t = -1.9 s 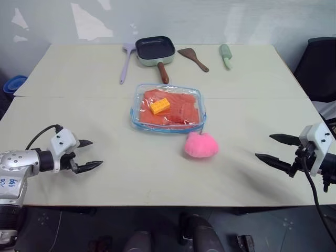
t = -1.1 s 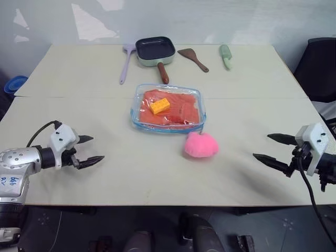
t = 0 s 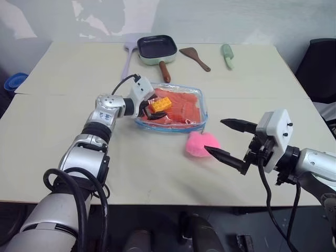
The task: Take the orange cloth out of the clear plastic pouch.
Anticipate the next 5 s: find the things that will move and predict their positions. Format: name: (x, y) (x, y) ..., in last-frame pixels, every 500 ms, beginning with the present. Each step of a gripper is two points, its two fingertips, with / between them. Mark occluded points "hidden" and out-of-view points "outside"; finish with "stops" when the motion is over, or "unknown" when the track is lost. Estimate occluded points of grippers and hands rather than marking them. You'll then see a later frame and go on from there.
yellow toy brick: (161, 104) (124, 117) (87, 129) (56, 143) (54, 144) hidden (54, 144) (54, 144) (54, 144) hidden hidden
clear plastic pouch with blue trim: (169, 109) (169, 109) (169, 109) (169, 109) (169, 109) (169, 108) (171, 109) (170, 123) (169, 125) stops
orange cloth: (169, 108) (169, 108) (169, 108) (169, 108) (169, 108) (169, 108) (170, 110) (169, 124) (169, 125) stops
pink plush heart charm: (202, 145) (202, 145) (202, 145) (202, 145) (202, 145) (202, 145) (204, 148) (213, 161) (213, 161) (214, 161) (208, 162)
left gripper: (159, 97)/(167, 113) (121, 112)/(130, 124) (84, 126)/(93, 134) (54, 142)/(66, 148) (67, 121)/(85, 135) (138, 112)/(141, 132) (144, 123)/(145, 127) (144, 137)/(144, 143) (148, 140)/(148, 159) (144, 132)/(147, 158) (153, 130)/(153, 158)
right gripper: (220, 121)/(204, 146) (212, 124)/(199, 150) (204, 127)/(195, 153) (193, 131)/(187, 158) (198, 130)/(191, 157) (208, 132)/(198, 157) (213, 138)/(201, 163) (214, 141)/(204, 166) (220, 145)/(209, 170) (233, 150)/(216, 163) (227, 162)/(212, 162)

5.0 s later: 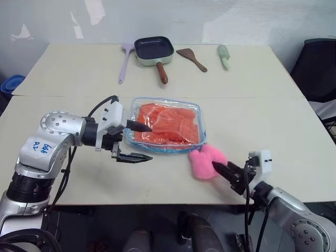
clear plastic pouch with blue trim: (166, 125) (166, 125) (166, 125) (167, 125) (168, 125) (169, 124) (168, 124) (167, 124) (168, 125) (177, 128) (176, 130)
orange cloth: (166, 125) (166, 125) (166, 125) (167, 125) (168, 125) (169, 125) (168, 124) (167, 124) (169, 125) (177, 129) (176, 130)
pink plush heart charm: (208, 162) (197, 165) (197, 167) (199, 169) (196, 168) (193, 167) (193, 166) (192, 165) (163, 161) (109, 154) (116, 153)
left gripper: (153, 130)/(153, 158) (163, 135)/(163, 162) (185, 149)/(181, 176) (195, 161)/(189, 181) (187, 162)/(185, 174) (183, 160)/(182, 170) (182, 160)/(182, 169) (181, 160)/(181, 169) (153, 157)/(154, 167) (99, 154)/(101, 161) (108, 152)/(114, 165)
right gripper: (227, 162)/(212, 162) (213, 165)/(199, 168) (213, 167)/(200, 174) (225, 155)/(215, 166) (219, 138)/(215, 152) (206, 132)/(207, 144) (203, 136)/(204, 144) (201, 140)/(202, 143) (205, 138)/(206, 140) (216, 142)/(217, 144) (217, 141)/(220, 154)

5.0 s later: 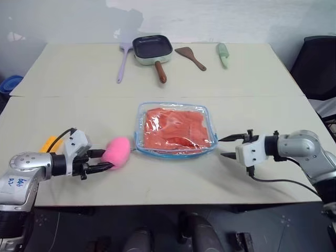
clear plastic pouch with blue trim: (176, 130) (178, 130) (179, 130) (183, 129) (185, 127) (184, 127) (184, 127) (189, 127) (193, 128) (186, 122) (188, 125)
orange cloth: (176, 130) (178, 130) (179, 130) (183, 130) (185, 128) (184, 128) (184, 128) (190, 130) (199, 142) (237, 163) (286, 146)
pink plush heart charm: (116, 153) (124, 154) (125, 154) (126, 154) (128, 153) (129, 152) (130, 152) (136, 153) (141, 154) (132, 154) (128, 155)
left gripper: (108, 152)/(114, 165) (109, 121)/(114, 140) (153, 133)/(152, 154) (162, 134)/(163, 140) (168, 131)/(170, 134) (171, 134)/(173, 137) (173, 137)/(175, 140) (177, 132)/(179, 135) (176, 132)/(177, 135) (163, 124)/(164, 127) (167, 137)/(168, 140)
right gripper: (217, 141)/(220, 154) (222, 143)/(215, 171) (213, 150)/(205, 177) (213, 152)/(203, 179) (201, 148)/(195, 168) (191, 139)/(187, 158) (180, 131)/(178, 147) (185, 146)/(186, 150) (197, 162)/(199, 165) (247, 177)/(250, 179) (280, 161)/(279, 164)

